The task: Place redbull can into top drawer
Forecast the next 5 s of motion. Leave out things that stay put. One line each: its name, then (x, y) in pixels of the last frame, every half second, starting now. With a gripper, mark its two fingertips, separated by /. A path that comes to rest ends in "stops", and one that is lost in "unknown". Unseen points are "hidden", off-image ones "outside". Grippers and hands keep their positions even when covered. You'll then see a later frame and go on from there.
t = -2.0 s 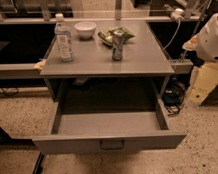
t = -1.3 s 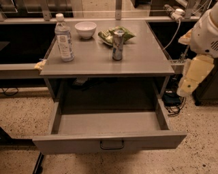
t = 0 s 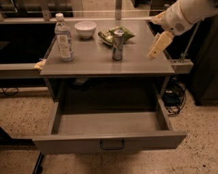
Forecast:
silver-blue Red Bull can: (118, 45) (118, 45) (118, 45) (118, 45) (118, 45) (118, 45) (118, 45) (118, 45) (117, 45) (119, 45) (126, 43)
robot gripper: (149, 58)/(151, 20) (141, 53)/(144, 19) (139, 52)/(143, 19) (139, 52)/(144, 20) (133, 52)/(138, 20) (126, 52)/(131, 22) (121, 55)/(125, 27) (115, 53)/(118, 29) (110, 48)/(113, 32) (111, 46)/(113, 34) (118, 44)/(120, 32)

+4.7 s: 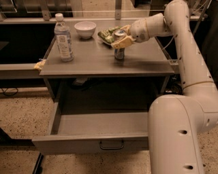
silver-blue Red Bull can: (120, 45) (129, 43) (135, 48) (138, 57) (141, 66) (141, 91) (139, 106) (137, 112) stops
robot gripper: (112, 46)/(113, 34) (121, 43)/(123, 31) (126, 48)/(128, 37) (130, 57)/(131, 45) (133, 65)/(133, 54) (132, 91)/(132, 80) (131, 107)/(130, 96) (130, 114)/(129, 103) (132, 115)/(130, 103) (132, 116)/(129, 104) (131, 117)/(128, 105)

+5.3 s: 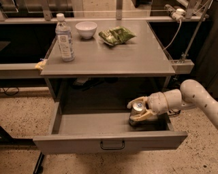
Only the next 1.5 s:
robot gripper: (131, 118)/(128, 106) (131, 118)/(128, 106) (130, 117)/(127, 104) (138, 127)/(130, 95)

